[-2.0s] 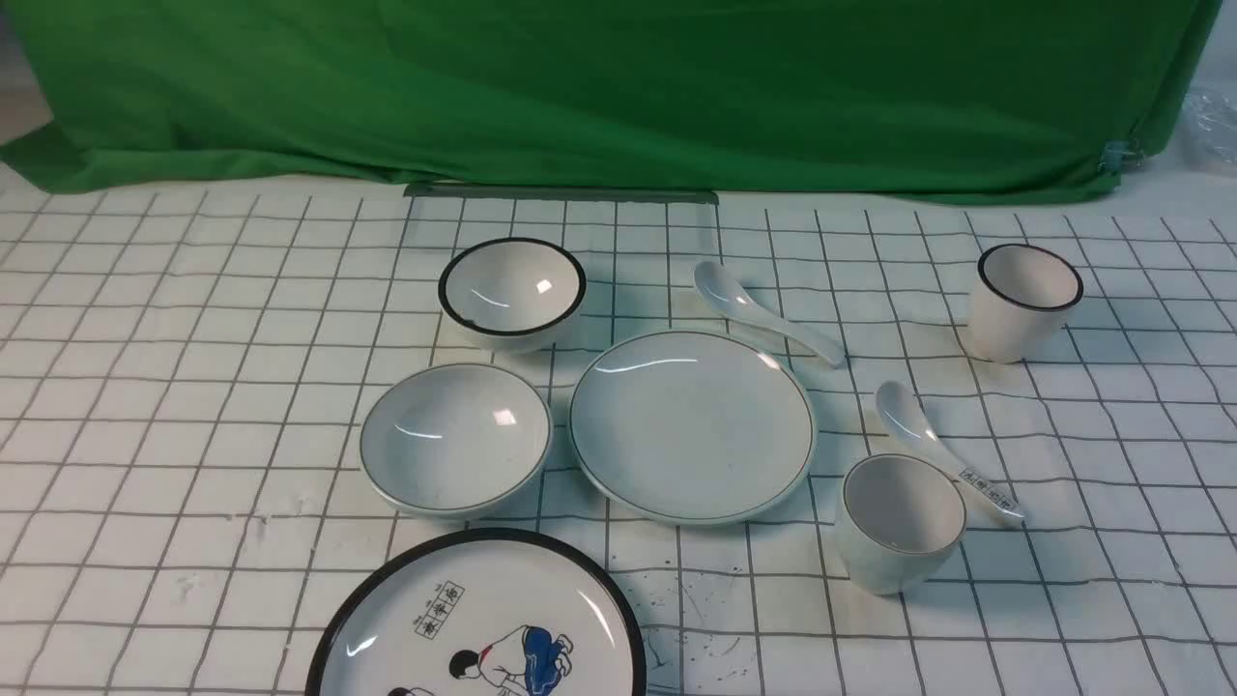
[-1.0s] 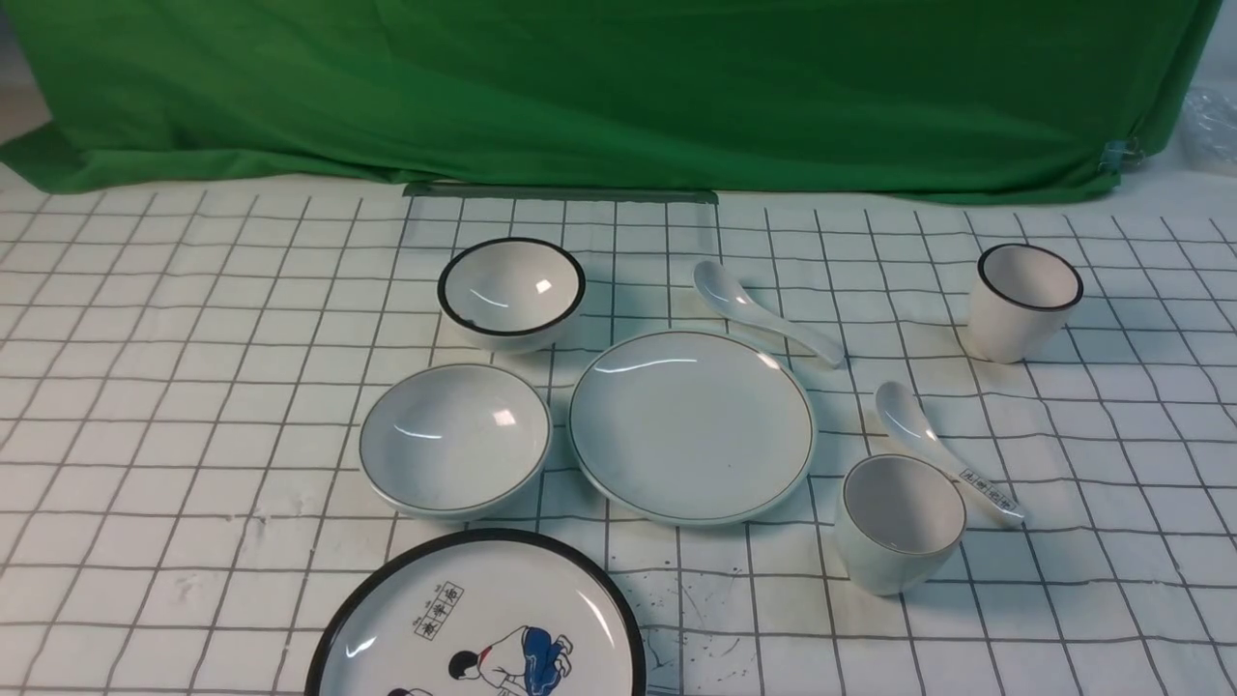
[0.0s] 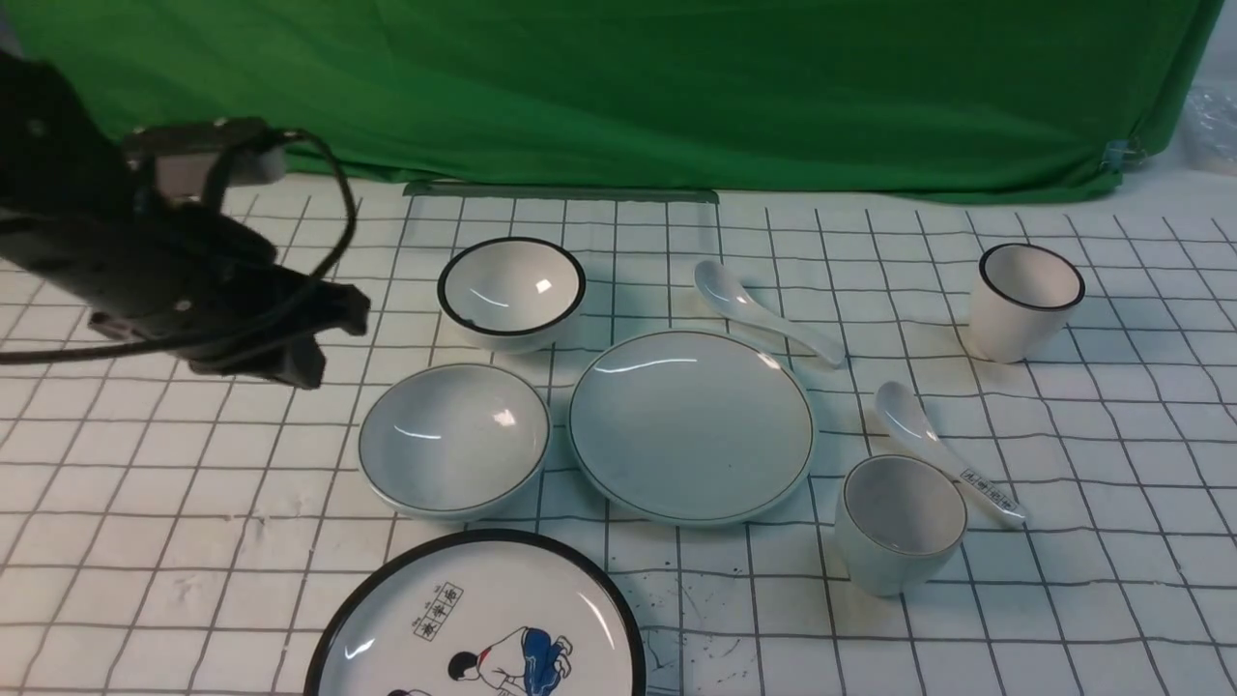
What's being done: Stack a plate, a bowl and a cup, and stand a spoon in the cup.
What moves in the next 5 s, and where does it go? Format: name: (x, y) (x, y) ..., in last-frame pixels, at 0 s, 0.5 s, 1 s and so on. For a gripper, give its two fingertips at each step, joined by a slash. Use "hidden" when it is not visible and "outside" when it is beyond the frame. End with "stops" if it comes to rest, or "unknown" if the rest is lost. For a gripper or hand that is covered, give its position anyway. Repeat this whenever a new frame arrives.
pale bowl with thin rim: (456, 441) (456, 441) (460, 439) (528, 360) (668, 397) (696, 404) stops
pale cup with thin rim: (901, 524) (901, 524) (901, 524) (901, 524) (901, 524) (901, 524) (885, 442) (753, 353) (705, 370) stops
robot's left gripper: (313, 370)/(314, 370) (356, 438)/(410, 438) (389, 461)/(405, 458) (456, 364)/(464, 362) (629, 400)/(636, 399) (629, 412)/(645, 410) (583, 277)/(622, 280) (458, 204)/(458, 204) (409, 262)/(409, 262) (405, 268)/(405, 268) (392, 300)/(393, 300)
robot's right gripper: outside (1164, 573)/(1191, 569) (1158, 562)/(1188, 556) (1220, 506)/outside (1038, 428)/(1120, 415) (921, 495)/(993, 487) (928, 499)/(940, 497) (781, 280)/(792, 279) (732, 367)/(753, 362) (786, 168)/(834, 151) (786, 332)/(827, 319)

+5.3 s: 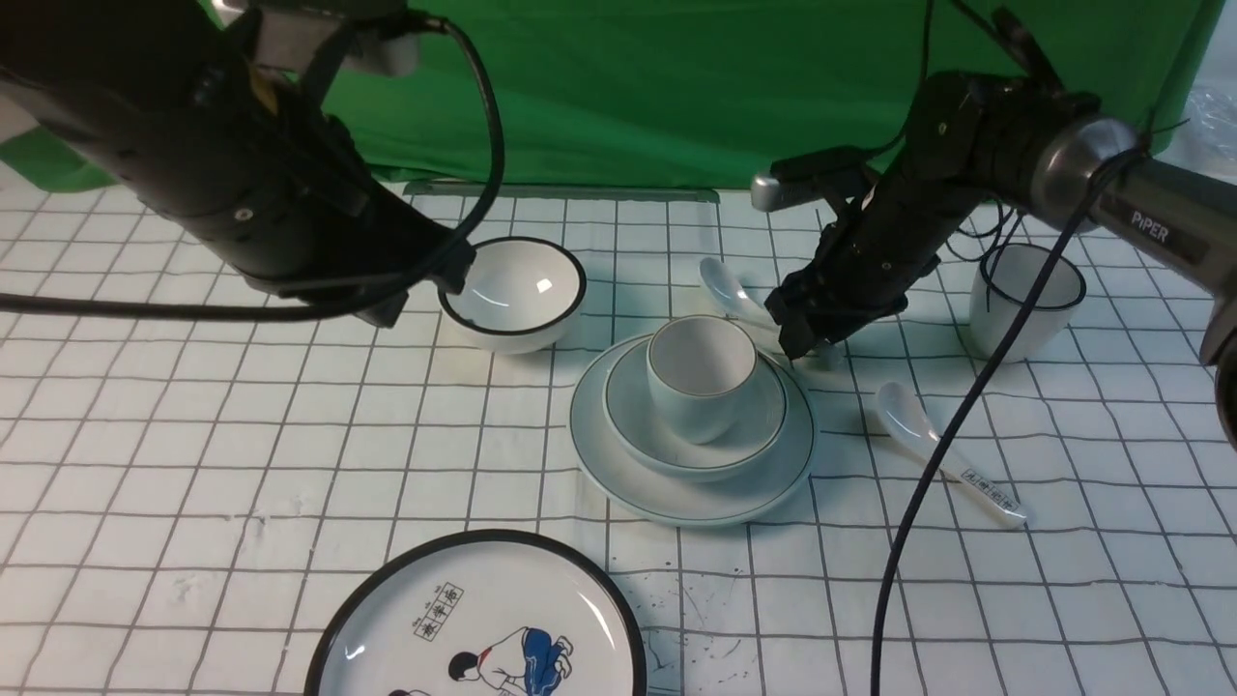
plain white ceramic spoon: (763, 311) (778, 266) (799, 232) (794, 300) (780, 300) (744, 293) (733, 300) (728, 311) (726, 319) (724, 327) (723, 333)
robot's left gripper: (392, 302)/(392, 302) (391, 303)/(391, 304) (378, 322)/(379, 322) (387, 305)/(388, 305) (391, 297)/(392, 297) (396, 287)/(396, 288) (392, 291)/(393, 291) (393, 292)/(393, 292) (393, 293)/(393, 293) (393, 291)/(394, 291) (266, 208)/(266, 208)
robot's right gripper: (787, 347)/(827, 333) (820, 350)/(839, 343) (874, 216)/(895, 204) (904, 315)/(903, 287) (873, 264)/(864, 236) (843, 245)/(827, 219) (825, 224)/(806, 201) (811, 240)/(791, 220) (810, 245)/(783, 218) (769, 190)/(751, 154) outside

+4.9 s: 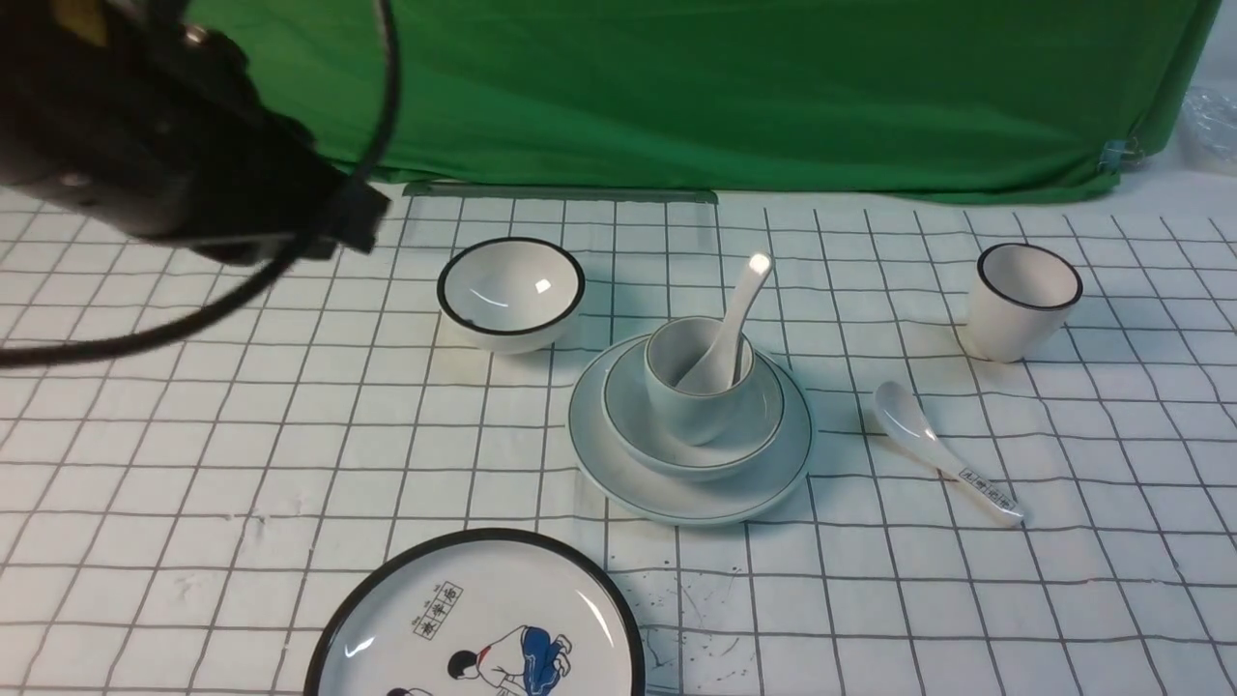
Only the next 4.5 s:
robot's left gripper: (327, 232)/(328, 232) (31, 407)/(31, 408) (53, 542)/(53, 542) (46, 535)/(47, 535) outside (1, 612)/(2, 612) stops

